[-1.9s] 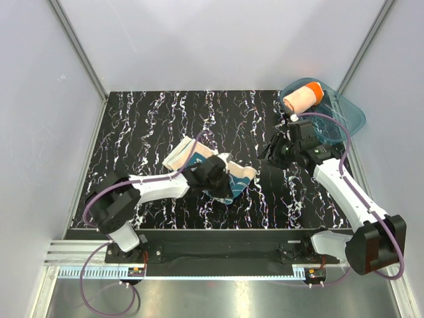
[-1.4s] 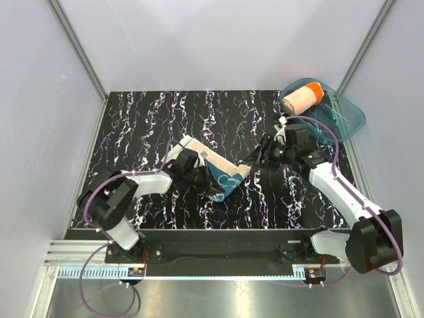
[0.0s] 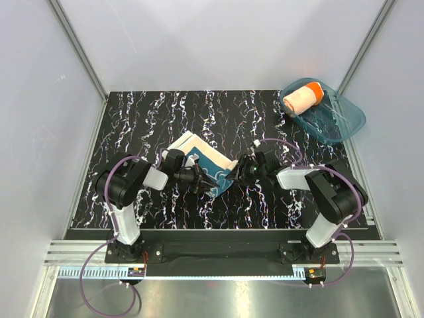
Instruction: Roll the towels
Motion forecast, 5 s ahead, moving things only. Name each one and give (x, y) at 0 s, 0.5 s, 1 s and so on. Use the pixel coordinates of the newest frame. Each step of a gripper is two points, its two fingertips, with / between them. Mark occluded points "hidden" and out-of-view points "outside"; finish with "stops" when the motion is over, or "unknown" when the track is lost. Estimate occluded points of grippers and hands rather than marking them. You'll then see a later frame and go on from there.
teal and cream towel: (203, 164) (206, 166) (209, 168) (209, 169) (209, 169) (209, 169) (209, 169) (209, 170) (211, 178) (217, 187) (215, 188)
robot's left gripper: (220, 188)/(220, 187) (216, 189)/(220, 183) (224, 180)/(233, 183) (214, 189)/(227, 196) (225, 191)/(236, 199) (229, 200)/(239, 209) (217, 190)/(227, 196) (220, 195)/(227, 200) (227, 203)/(227, 203) (228, 211)/(229, 211) (225, 210)/(226, 209)
robot's right gripper: (227, 178)/(233, 181) (230, 179)/(230, 179) (238, 181)/(238, 181) (240, 184)/(240, 184) (241, 185)/(241, 185) (241, 184)/(241, 184) (241, 185)/(241, 185) (240, 183)/(240, 183) (241, 185)/(241, 185) (238, 171)/(253, 174) (234, 173)/(248, 177)

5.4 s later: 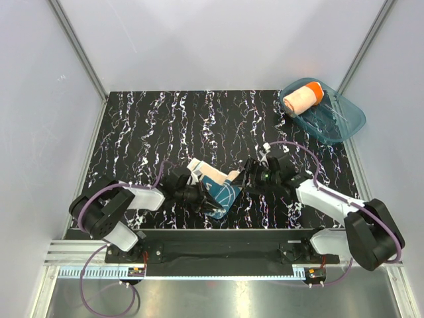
teal and cream towel: (213, 189) (211, 190) (210, 190) (214, 191) (220, 194) (222, 197) (221, 198) (222, 198) (221, 198) (219, 197) (217, 197)
robot's left gripper: (222, 209)/(222, 208) (221, 209)/(222, 208) (215, 213)/(223, 205) (205, 194)/(220, 192) (218, 197)/(234, 205) (229, 207)/(242, 215) (233, 214)/(237, 216) (231, 215)/(234, 217) (229, 215)/(231, 215) (221, 213)/(223, 212) (219, 212)/(220, 211)
robot's right gripper: (231, 184)/(244, 189) (227, 187)/(238, 193) (225, 189)/(228, 190) (233, 188)/(236, 189) (239, 191)/(243, 191) (240, 193)/(243, 194) (239, 195)/(242, 195) (230, 194)/(248, 195) (231, 170)/(251, 174) (233, 192)/(249, 197) (225, 195)/(238, 200)

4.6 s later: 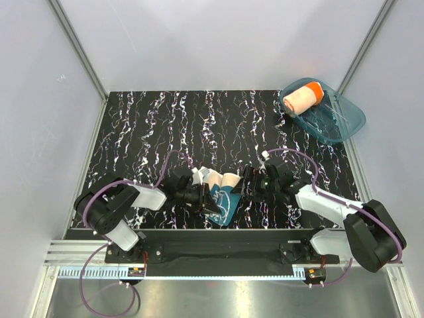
teal and cream towel: (218, 197) (217, 197) (215, 189) stops
robot's left gripper: (220, 213)/(221, 212) (218, 212)/(220, 211) (208, 205)/(213, 203) (202, 193)/(221, 201) (217, 203)/(234, 219) (214, 203)/(231, 218) (210, 202)/(223, 212) (206, 199)/(224, 212) (205, 194)/(223, 208) (214, 202)/(224, 210) (217, 207)/(219, 208)
robot's right gripper: (232, 192)/(247, 198) (225, 197)/(235, 200) (227, 193)/(231, 194) (229, 195)/(233, 196) (228, 196)/(232, 197) (228, 197)/(231, 198) (228, 199)/(231, 200) (229, 199)/(232, 199) (228, 199)/(231, 200) (229, 200)/(232, 201) (228, 199)/(239, 202)

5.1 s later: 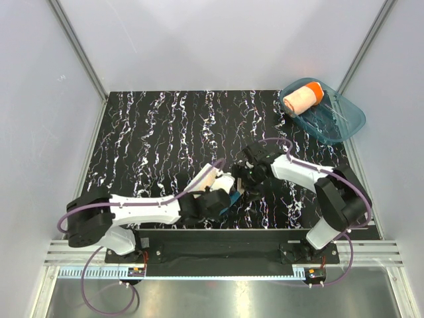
teal and cream towel: (214, 191) (213, 188) (213, 184) (212, 183) (210, 182) (208, 182) (209, 182) (209, 182) (209, 182) (213, 177) (211, 173)
robot's left gripper: (216, 205)/(218, 206) (215, 200)/(218, 201) (211, 194)/(213, 193) (210, 195)/(211, 193) (208, 195)/(211, 193) (190, 188)/(205, 186) (205, 190)/(225, 199) (203, 192)/(222, 201) (207, 193)/(214, 197) (207, 189)/(213, 190) (207, 185)/(212, 184)
robot's right gripper: (229, 196)/(247, 200) (233, 172)/(251, 178) (227, 184)/(242, 191) (218, 183)/(232, 190) (217, 183)/(219, 184) (217, 182)/(218, 183) (217, 183)/(219, 184) (218, 184)/(219, 184) (215, 184)/(224, 186) (226, 165)/(247, 170) (225, 171)/(242, 175)

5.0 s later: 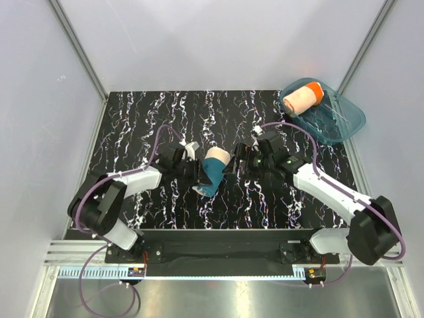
teal and cream towel: (211, 172) (209, 169) (208, 164) (207, 164) (204, 163) (233, 119) (312, 83) (319, 93) (316, 107) (315, 111) (315, 113)
robot's left gripper: (207, 184)/(212, 184) (206, 180)/(208, 178) (204, 176)/(206, 174) (203, 176)/(205, 173) (195, 178)/(203, 168) (175, 168)/(190, 163) (168, 175)/(185, 173) (171, 177)/(188, 176) stops
robot's right gripper: (224, 172)/(241, 177) (213, 170)/(227, 174) (208, 167)/(220, 171) (202, 161)/(213, 164) (206, 163)/(207, 163) (236, 117)/(237, 118) (314, 81)/(315, 83) (323, 93)/(324, 95) (317, 109)/(318, 110) (315, 111)/(317, 115) (319, 110)/(329, 125)

